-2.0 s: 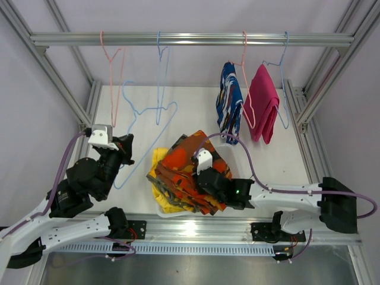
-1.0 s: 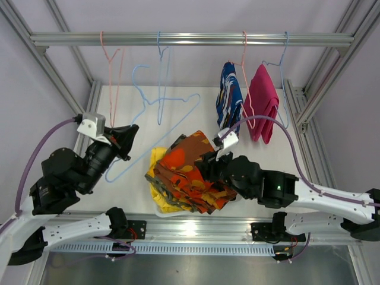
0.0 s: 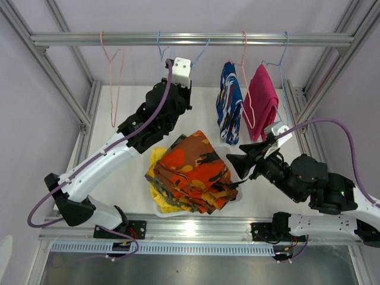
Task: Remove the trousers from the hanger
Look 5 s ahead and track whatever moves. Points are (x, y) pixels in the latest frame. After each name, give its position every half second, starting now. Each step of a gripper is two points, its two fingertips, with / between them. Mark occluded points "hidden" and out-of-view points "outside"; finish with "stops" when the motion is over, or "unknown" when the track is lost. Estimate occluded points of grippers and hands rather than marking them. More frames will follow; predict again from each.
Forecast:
light blue wire hanger: (184, 89) (181, 85) (179, 83) (191, 82) (192, 76) (195, 80) (202, 77) (197, 80) stops
robot's left gripper: (186, 85)/(186, 85) (188, 81)/(188, 81) (178, 84)/(178, 84) (192, 82)/(192, 82) (191, 75)/(191, 75) (195, 84)/(195, 84) (187, 97)/(198, 97) (186, 83)/(208, 87) (224, 90)/(243, 96) (245, 89)/(261, 90) (251, 82)/(263, 81)
robot's right gripper: (227, 154)/(239, 146) (234, 155)/(247, 146) (234, 156)/(247, 147) (233, 157)/(247, 148) (233, 159)/(248, 150) (234, 159)/(248, 150) (238, 157)/(241, 155) (237, 157)/(248, 151) (245, 151)/(262, 145) (254, 149)/(270, 144) (243, 153)/(258, 147)

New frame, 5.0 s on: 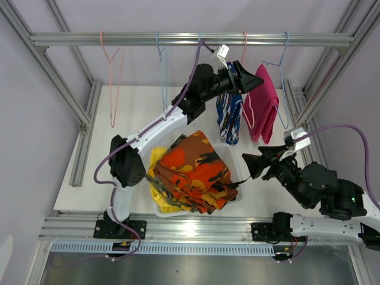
pink wire hanger: (243, 83) (243, 82) (243, 81) (245, 83) (248, 85) (237, 85) (224, 159) (222, 177) (224, 176) (219, 159) (208, 154)
blue, white and red patterned trousers: (229, 103) (230, 101) (231, 99) (233, 100) (236, 100) (234, 104) (230, 158) (230, 171) (231, 172) (231, 167) (227, 169)
robot's left gripper: (251, 82)/(262, 81) (256, 82)/(258, 81) (255, 82)/(256, 82) (259, 75)/(260, 74) (259, 86)/(260, 85) (247, 82)/(248, 82) (217, 86)/(217, 86) (218, 123)/(218, 123) (208, 131)/(208, 131) (195, 143)/(207, 154) (195, 150)/(206, 165)
robot's right gripper: (243, 153)/(258, 147) (244, 154)/(258, 148) (238, 156)/(252, 150) (239, 156)/(251, 151) (238, 157)/(250, 152) (241, 154)/(253, 150) (233, 151)/(246, 146) (230, 153)/(244, 149) (244, 152)/(244, 152) (238, 126)/(238, 126) (214, 113)/(214, 112)

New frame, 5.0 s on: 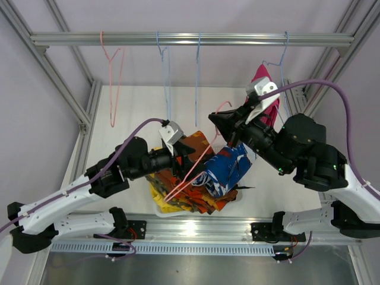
pink wire hanger: (207, 154) (203, 163) (206, 169) (207, 172) (207, 175) (208, 175) (208, 174) (211, 170) (214, 159) (211, 131) (195, 117)
blue, white and red patterned trousers: (226, 170) (224, 173) (226, 176) (227, 177) (228, 180) (229, 181) (230, 181) (229, 177) (231, 167) (224, 148) (210, 139)
robot's left gripper: (195, 150)/(206, 165) (179, 140)/(196, 154) (172, 135)/(184, 151) (201, 171)/(191, 191) (210, 173)/(202, 184) (211, 182)/(210, 184) (212, 185)/(212, 185) (217, 177)/(217, 177) (218, 170)/(218, 170) (215, 136)/(215, 136) (197, 110)/(197, 110)
robot's right gripper: (212, 113)/(212, 113) (203, 124)/(203, 124) (205, 132)/(205, 132) (205, 136)/(205, 136) (201, 141)/(201, 141) (200, 142)/(200, 142) (203, 144)/(203, 144) (208, 149)/(219, 132) (216, 157)/(232, 138) (231, 148)/(249, 132) (204, 139)/(228, 127)

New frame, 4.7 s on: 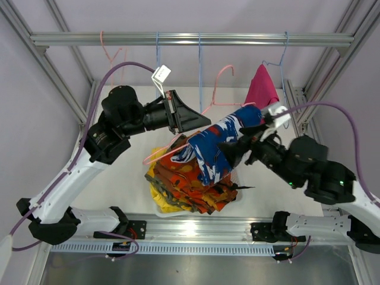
pink wire hanger: (207, 119) (189, 115) (174, 112) (170, 112) (172, 110) (171, 110) (171, 110) (170, 110) (170, 110) (172, 112) (180, 119)
blue, white and red patterned trousers: (217, 143) (207, 137) (197, 131) (194, 129) (194, 128) (193, 129) (192, 129) (191, 129) (191, 127) (192, 127) (196, 128)
robot's left gripper: (210, 121)/(210, 121) (193, 110)/(193, 110) (176, 107)/(176, 107) (173, 106)/(173, 106) (177, 106)/(177, 106) (175, 106)/(175, 106) (175, 106)/(175, 106) (175, 106)/(175, 106) (174, 107)/(174, 107) (174, 108)/(174, 108) (182, 125)/(182, 125)
robot's right gripper: (218, 142)/(239, 129) (202, 139)/(226, 127) (186, 149)/(209, 134) (181, 146)/(204, 133) (185, 135)/(209, 124) (187, 146)/(209, 134) (187, 144)/(209, 132) (183, 129)/(207, 117) (189, 124)/(190, 123) (189, 115)/(190, 115) (196, 106)/(197, 106)

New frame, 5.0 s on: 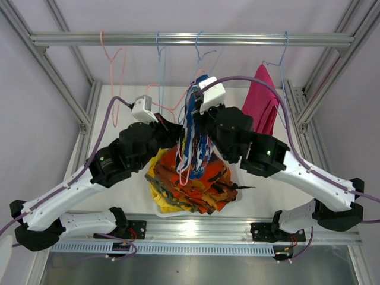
pink wire hanger: (181, 120) (186, 144) (176, 142) (165, 142) (150, 144) (134, 147) (125, 148) (125, 148) (125, 148) (125, 148) (129, 149)
blue, white and red patterned trousers: (196, 128) (214, 118) (231, 138) (240, 156) (219, 164) (198, 172) (184, 177) (181, 176) (180, 176) (179, 176) (184, 175)
orange camouflage trousers: (195, 172) (195, 172) (195, 172) (193, 172) (186, 173) (178, 173) stops
robot's left gripper: (182, 126)/(182, 126) (186, 145)/(186, 145) (182, 152)/(182, 152) (158, 148)/(158, 148) (139, 151)/(139, 151) (125, 156)/(125, 156) (125, 158)/(125, 158) (125, 158)/(125, 158) (124, 158)/(124, 158) (125, 158)/(125, 158) (127, 159)/(127, 159)
robot's right gripper: (198, 105)/(199, 104) (226, 92)/(227, 91) (243, 100)/(244, 99) (247, 137)/(249, 136) (190, 158)/(191, 157) (161, 170)/(162, 170) (152, 186)/(165, 175) (155, 182)/(162, 176) (155, 186)/(160, 182) (170, 177)/(177, 172) (178, 177)/(184, 176)

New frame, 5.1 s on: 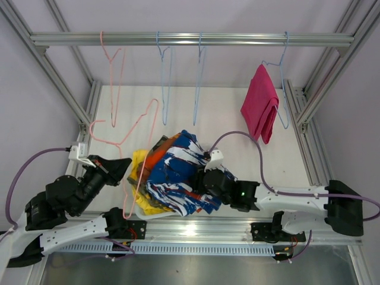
pink wire hanger: (131, 150) (129, 152) (166, 137) (209, 120) (218, 103) (227, 90) (239, 80) (239, 77) stops
blue, white and red patterned trousers: (186, 175) (190, 176) (192, 176) stops
robot's left gripper: (130, 158)/(130, 158) (135, 161)/(135, 161) (114, 144)/(114, 144) (195, 127)/(195, 127) (226, 105)/(226, 105) (226, 83)/(226, 83) (242, 78)/(242, 78) (236, 68)/(236, 68) (237, 72)/(237, 72) (238, 81)/(241, 81) (241, 112)/(263, 119)
robot's right gripper: (189, 178)/(196, 176) (196, 178)/(206, 176) (202, 168)/(215, 163) (223, 144)/(240, 141) (264, 128)/(282, 127) (283, 125)/(302, 125) (284, 132)/(305, 132) (273, 135)/(296, 134) (271, 136)/(294, 134) (271, 136)/(294, 134) (269, 141)/(292, 139)

